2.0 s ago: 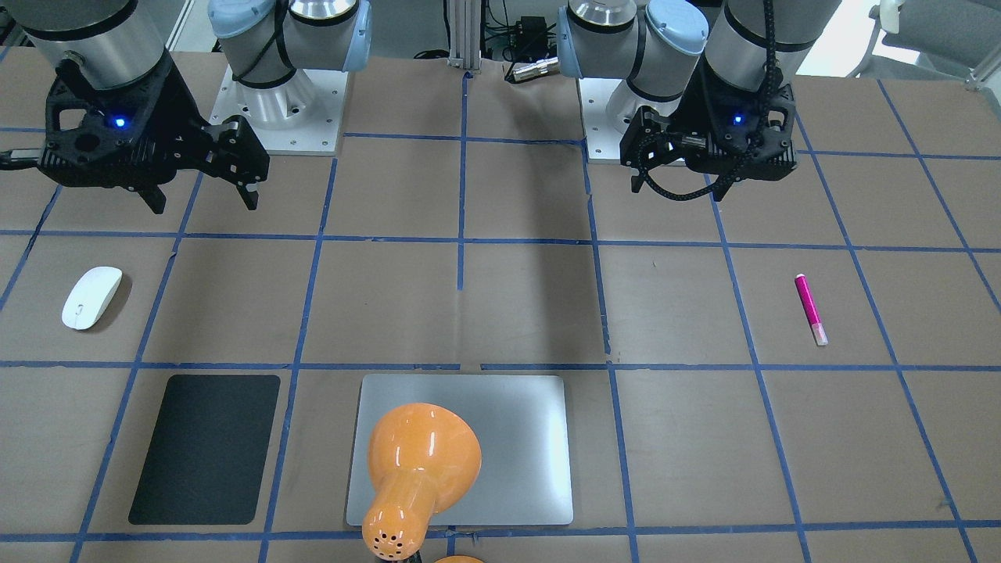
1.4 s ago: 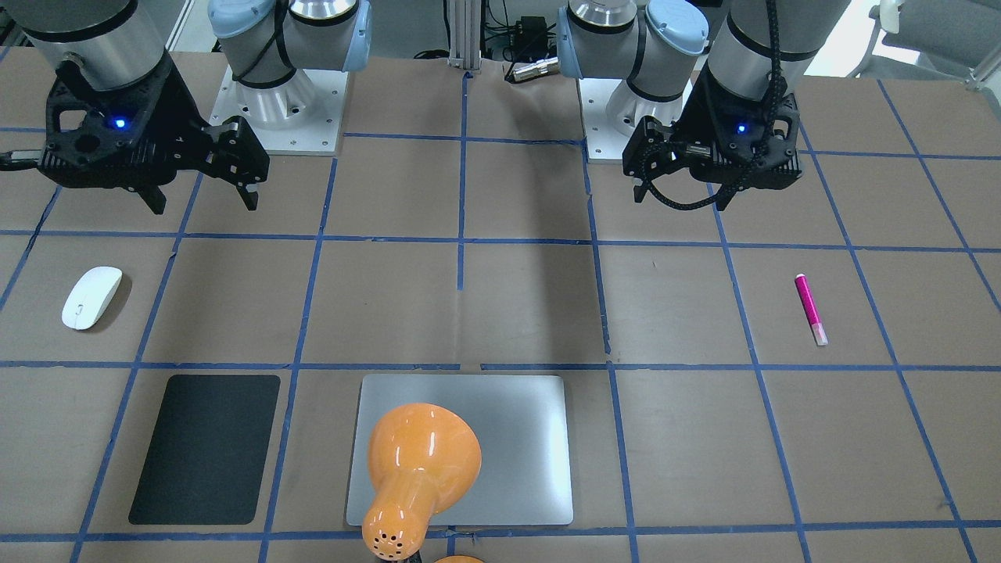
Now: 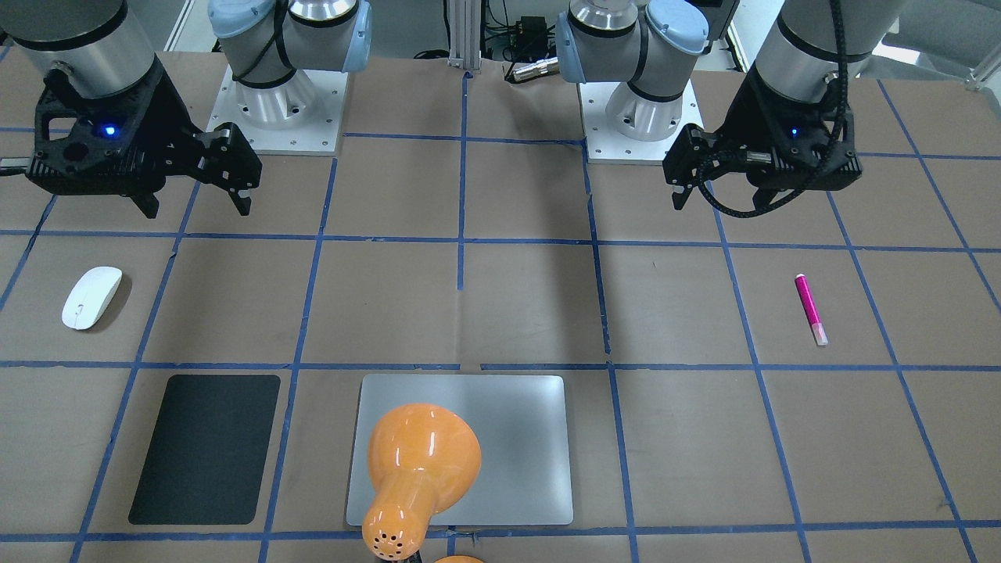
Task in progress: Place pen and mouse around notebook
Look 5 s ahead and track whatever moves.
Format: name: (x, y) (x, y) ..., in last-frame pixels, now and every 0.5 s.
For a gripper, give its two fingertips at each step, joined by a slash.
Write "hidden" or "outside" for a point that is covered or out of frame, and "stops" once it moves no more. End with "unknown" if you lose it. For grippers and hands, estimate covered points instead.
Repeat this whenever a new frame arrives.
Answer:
white computer mouse: (92, 297) (92, 297) (92, 297) (92, 297) (92, 297) (92, 297) (88, 298) (73, 299) (65, 305) (122, 358) (152, 385)
robot's left gripper: (752, 207)/(679, 205) (785, 222)/(716, 224) (827, 253)/(763, 251) (845, 280)/(785, 274) (852, 286)/(796, 281) (852, 293)/(801, 291) (840, 302)/(792, 299) (826, 306)/(788, 305) (825, 307)/(793, 307) (819, 308)/(796, 308) (819, 310)/(810, 310)
robot's right gripper: (245, 209)/(161, 211) (243, 210)/(160, 212) (192, 227)/(117, 227) (112, 268)/(47, 267) (100, 295)/(42, 293) (116, 298)/(62, 295) (118, 299)/(64, 297) (110, 302)/(74, 301) (83, 307)/(43, 307) (144, 351)/(101, 358) (195, 404)/(154, 414)

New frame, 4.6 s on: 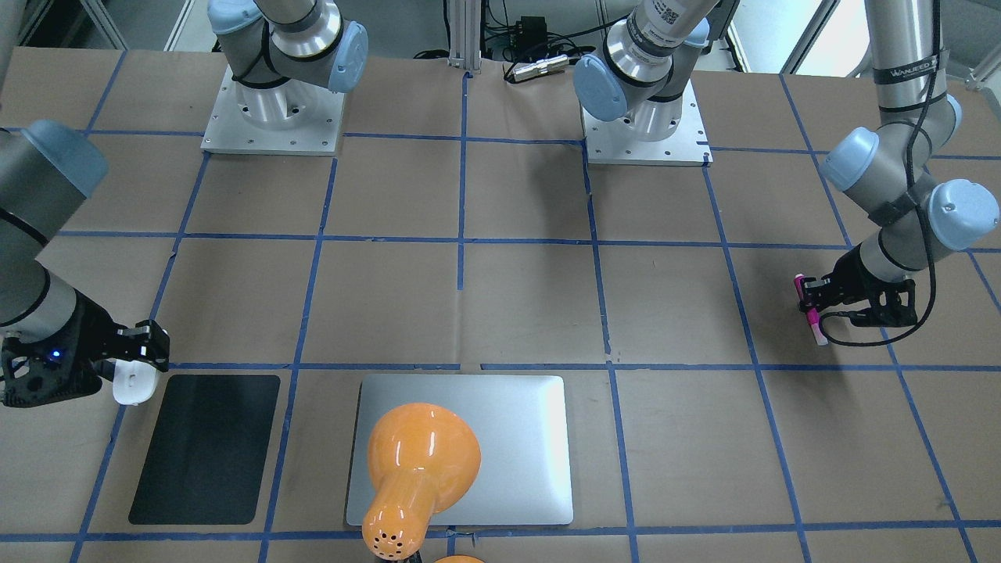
white computer mouse: (138, 372) (157, 390) (176, 409) (195, 427) stops
pink pen: (810, 310) (786, 322) (762, 335) (738, 347) (654, 339) (571, 330) (498, 325) (462, 329) stops
robot's left gripper: (814, 308)/(800, 308) (825, 312)/(815, 312) (810, 329)/(800, 330) (740, 343)/(730, 345) (638, 338)/(630, 343) (554, 325)/(547, 332) (493, 323)/(488, 330) (456, 325)/(452, 333) (452, 324)/(448, 332) (462, 330)/(459, 338) (466, 328)/(463, 338)
robot's right gripper: (164, 366)/(122, 375) (202, 414)/(161, 424) (219, 424)/(178, 432) (182, 424)/(113, 436) (163, 360)/(77, 372) (225, 238)/(136, 243) (241, 234)/(157, 240) (237, 232)/(153, 235) (230, 234)/(146, 235) stops

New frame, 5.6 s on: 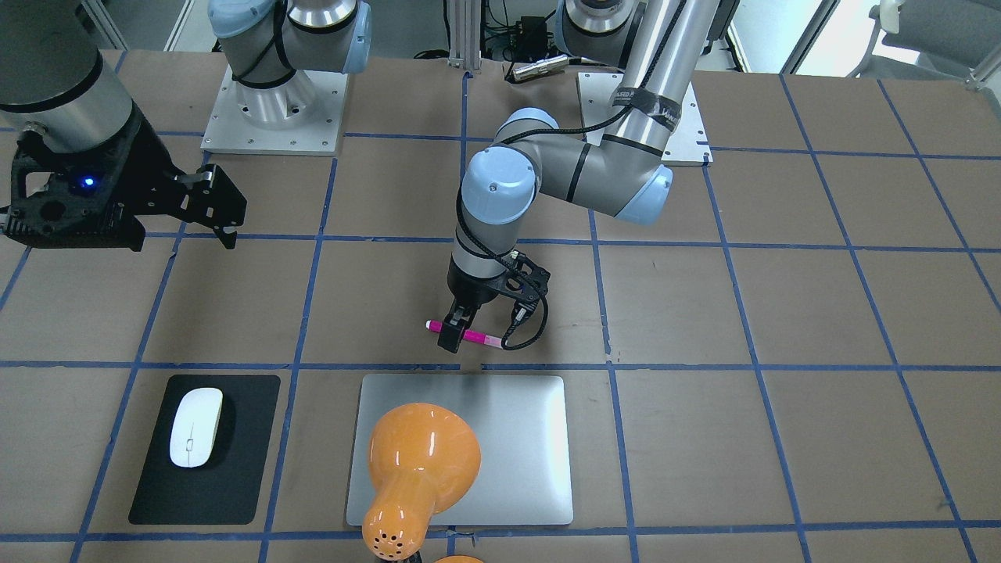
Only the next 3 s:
robot's left gripper: (472, 313)/(454, 346) (505, 318)/(466, 349) (579, 314)/(523, 331) (675, 301)/(608, 298) (703, 216)/(633, 209) (708, 182)/(638, 176) (714, 195)/(644, 190)

